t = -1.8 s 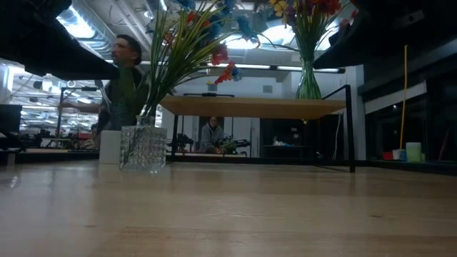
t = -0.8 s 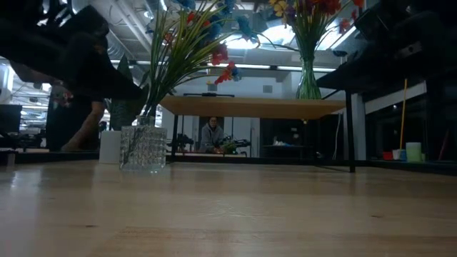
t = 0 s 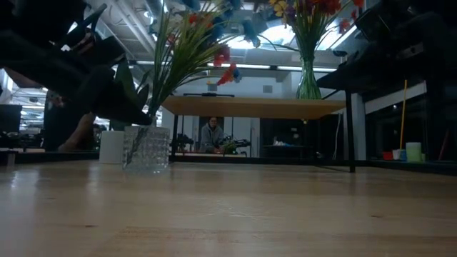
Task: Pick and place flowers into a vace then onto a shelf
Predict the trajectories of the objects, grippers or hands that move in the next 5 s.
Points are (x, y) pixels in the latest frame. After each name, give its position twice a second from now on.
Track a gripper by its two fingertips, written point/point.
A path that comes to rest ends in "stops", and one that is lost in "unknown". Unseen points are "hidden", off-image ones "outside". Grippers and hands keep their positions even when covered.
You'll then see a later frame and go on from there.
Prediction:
square textured glass vase: (146, 147) (149, 147) (148, 147) (149, 146) (150, 145) (154, 146) (155, 146) (161, 146) (168, 146) (176, 146) (172, 138)
red, blue and white flower bouquet: (184, 64) (186, 64) (189, 62) (193, 61) (198, 61) (186, 63) (186, 64) (194, 64) (197, 63) (201, 63) (193, 55)
robot's left gripper: (146, 122)/(149, 122) (150, 121)/(153, 122) (151, 123)/(151, 124) (150, 125)/(149, 125) (153, 119)/(152, 119) (154, 119)/(153, 118) (158, 114)/(158, 110) (165, 123)/(165, 120) (171, 128)/(173, 126) (178, 132)/(180, 131) (176, 115)/(178, 113)

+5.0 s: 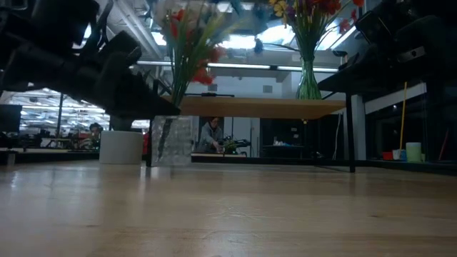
square textured glass vase: (172, 138) (185, 114) (201, 63) (201, 65) (201, 71) (212, 84) (214, 86) stops
red, blue and white flower bouquet: (193, 55) (205, 29) (203, 6) (205, 9) (204, 14) (216, 31) (218, 34) stops
robot's left gripper: (176, 115)/(178, 113) (190, 90)/(192, 87) (199, 45)/(203, 40) (198, 42)/(204, 39) (199, 51)/(205, 49) (211, 66)/(218, 65) (213, 72)/(220, 71) (213, 72)/(223, 70) (212, 65)/(222, 63) (202, 46)/(211, 43) (182, 12)/(185, 9)
robot's right gripper: (318, 81)/(318, 81) (318, 80)/(318, 80) (318, 80)/(318, 80) (318, 80)/(318, 80) (318, 80)/(318, 80) (318, 80)/(318, 80) (318, 80)/(318, 80) (318, 80)/(318, 80) (318, 81)/(318, 81) (318, 81)/(318, 81) (311, 61)/(311, 61)

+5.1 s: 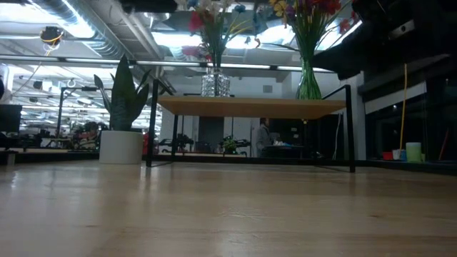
robot's left gripper: (175, 9)/(177, 6) (147, 26)/(146, 25) (135, 59)/(135, 59) (123, 59)/(123, 59) (125, 63)/(125, 63) stops
robot's right gripper: (309, 57)/(309, 57) (308, 54)/(308, 54) (309, 54)/(308, 54) (321, 30)/(320, 31) (359, 7)/(359, 7) (382, 24)/(382, 25) (386, 27)/(385, 27) (379, 31)/(378, 31) stops

